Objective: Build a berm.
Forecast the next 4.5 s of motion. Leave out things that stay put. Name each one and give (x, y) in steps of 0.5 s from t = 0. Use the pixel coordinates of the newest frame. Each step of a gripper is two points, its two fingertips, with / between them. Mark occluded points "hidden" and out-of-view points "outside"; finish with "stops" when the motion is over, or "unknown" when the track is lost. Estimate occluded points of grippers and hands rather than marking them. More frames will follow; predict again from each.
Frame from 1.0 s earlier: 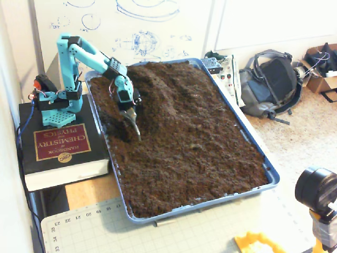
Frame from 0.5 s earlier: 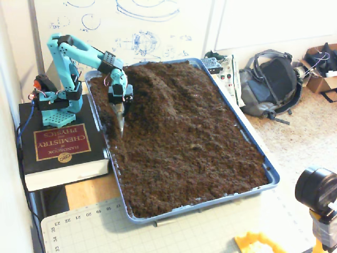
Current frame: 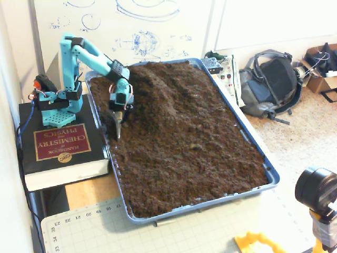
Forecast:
robot gripper with metal scoop: (118, 141)/(120, 138) (131, 138)/(133, 134) (141, 134)/(143, 130) (152, 122)/(152, 118) (163, 104)/(163, 101) (163, 91)/(163, 89) (147, 92)/(147, 89) (133, 95)/(134, 92) (127, 106)/(128, 103) (122, 117)/(121, 115)

